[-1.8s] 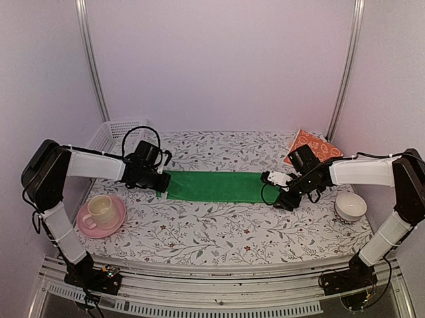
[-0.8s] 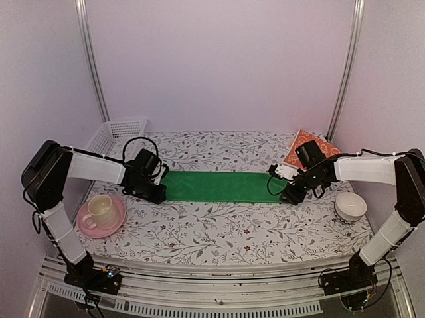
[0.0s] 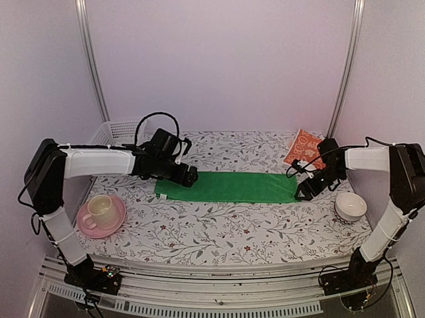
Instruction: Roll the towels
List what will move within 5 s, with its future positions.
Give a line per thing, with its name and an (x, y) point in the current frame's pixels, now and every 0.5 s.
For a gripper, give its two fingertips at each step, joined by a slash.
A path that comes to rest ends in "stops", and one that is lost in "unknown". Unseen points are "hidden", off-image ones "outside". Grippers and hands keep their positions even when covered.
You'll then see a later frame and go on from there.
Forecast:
robot's left gripper: (175, 171)/(197, 178) (187, 176)/(208, 184) (188, 176)/(209, 184) (190, 180)/(210, 188) (190, 183)/(211, 192) (191, 183)/(211, 192) (191, 183)/(211, 192) (190, 173)/(211, 181) (190, 174)/(211, 182) (183, 176)/(205, 184) (184, 176)/(207, 185)
robot's right gripper: (296, 197)/(306, 189) (295, 204)/(304, 198) (293, 204)/(301, 199) (292, 203)/(301, 198) (292, 202)/(300, 197) (293, 204)/(301, 199) (298, 197)/(304, 192) (295, 197)/(298, 195) (296, 200)/(301, 198) (295, 190)/(304, 188) (292, 188)/(299, 187)

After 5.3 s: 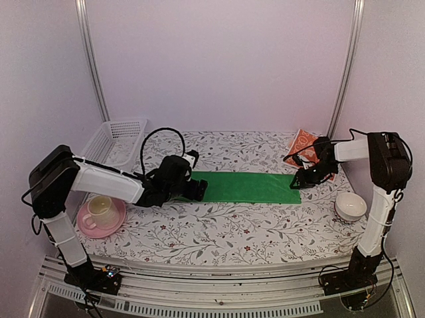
green towel: (228, 187) (241, 186) (264, 184) (252, 185) (242, 184) (238, 184) stops
robot's left gripper: (184, 176)/(207, 185) (184, 177)/(207, 186) (184, 177)/(207, 186) (178, 174)/(202, 183) (167, 174)/(192, 182) (164, 174)/(189, 182) (165, 175)/(190, 183) (175, 177)/(197, 183) (188, 171)/(208, 176) (198, 174)/(211, 177) (204, 174)/(209, 176)
robot's right gripper: (292, 187)/(295, 187) (305, 188)/(305, 188) (321, 170)/(321, 170) (280, 159)/(280, 159) (243, 159)/(244, 159) (227, 173)/(227, 173) (221, 173)/(221, 173) (210, 175)/(213, 177) (228, 160)/(232, 160) (254, 169)/(259, 165) (255, 168)/(260, 163)

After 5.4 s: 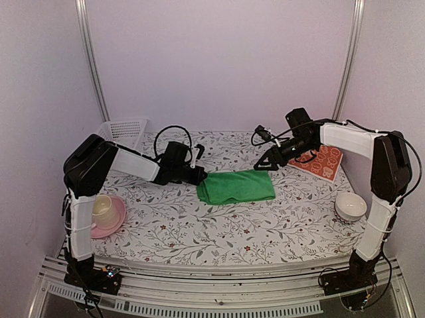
robot's left gripper: (205, 175)/(205, 175) (204, 170)/(204, 170) (194, 171)/(206, 174) (198, 183)/(211, 188) (201, 187)/(213, 191) (201, 197)/(212, 200) (206, 197)/(215, 199) (203, 197)/(214, 199) (204, 197)/(212, 197) stops
robot's right gripper: (255, 168)/(260, 163) (255, 169)/(260, 164) (255, 171)/(259, 166) (252, 177)/(257, 173) (250, 180)/(255, 176) stops

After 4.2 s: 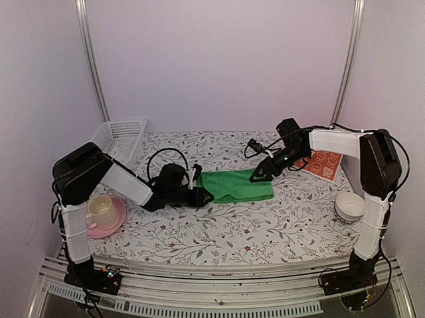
robot's left gripper: (206, 197)/(213, 197) (205, 197)/(211, 198) (206, 196)/(209, 196) (207, 194)/(207, 194) (205, 191)/(206, 191) (202, 194)/(205, 194) (202, 172)/(209, 173) (209, 181)/(210, 182) (208, 178)/(210, 178) (202, 172)/(215, 175) (205, 181)/(217, 185)
robot's right gripper: (251, 180)/(255, 176) (251, 180)/(255, 176) (251, 180)/(255, 176) (251, 180)/(255, 176) (251, 181)/(256, 176) (251, 184)/(256, 179) (255, 189)/(259, 186) (256, 174)/(261, 172) (256, 174)/(263, 171) (261, 166)/(269, 163) (261, 179)/(267, 173)

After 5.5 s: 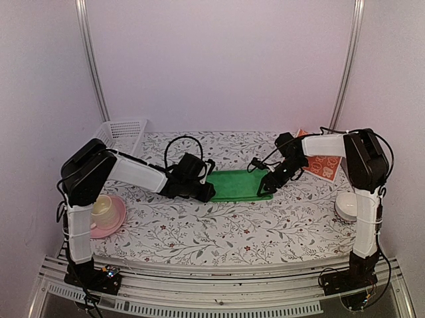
green towel: (234, 185) (234, 185) (230, 185) (225, 184) (220, 184) (215, 184) (216, 185) (221, 189) (220, 198) stops
robot's left gripper: (207, 191)/(214, 193) (205, 190)/(215, 194) (205, 190)/(215, 193) (203, 188)/(213, 192) (171, 169)/(191, 173) (228, 159)/(244, 167) (241, 177)/(256, 183) (244, 195)/(257, 204) (220, 209)/(234, 228) (199, 213)/(211, 240) (198, 217)/(204, 245)
robot's right gripper: (259, 195)/(266, 190) (261, 194)/(266, 189) (264, 204)/(269, 199) (263, 193)/(268, 183) (268, 177)/(276, 168) (276, 167)/(287, 159) (287, 160)/(300, 154) (286, 159)/(297, 153) (276, 179)/(280, 160) (262, 224)/(256, 195) (250, 228)/(245, 207)

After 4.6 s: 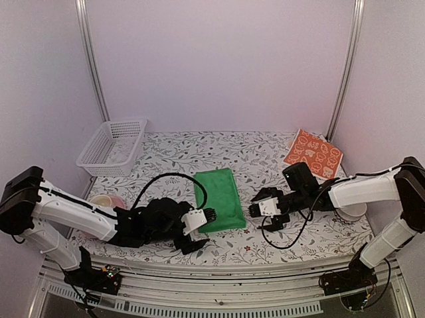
robot's left gripper: (198, 212)/(208, 240) (198, 218)/(204, 246) (200, 218)/(207, 245) (198, 217)/(205, 245) (198, 218)/(205, 245) (201, 224)/(205, 246) (206, 229)/(208, 238) (208, 232)/(208, 232) (207, 226)/(207, 226) (207, 223)/(207, 223) (208, 222)/(208, 222)
robot's right gripper: (258, 227)/(252, 201) (249, 229)/(245, 208) (247, 232)/(242, 213) (241, 232)/(238, 218) (238, 224)/(238, 223) (238, 228)/(238, 227) (244, 228)/(244, 227) (244, 229)/(244, 228) (247, 227)/(245, 220) (248, 224)/(246, 206) (249, 225)/(244, 208)

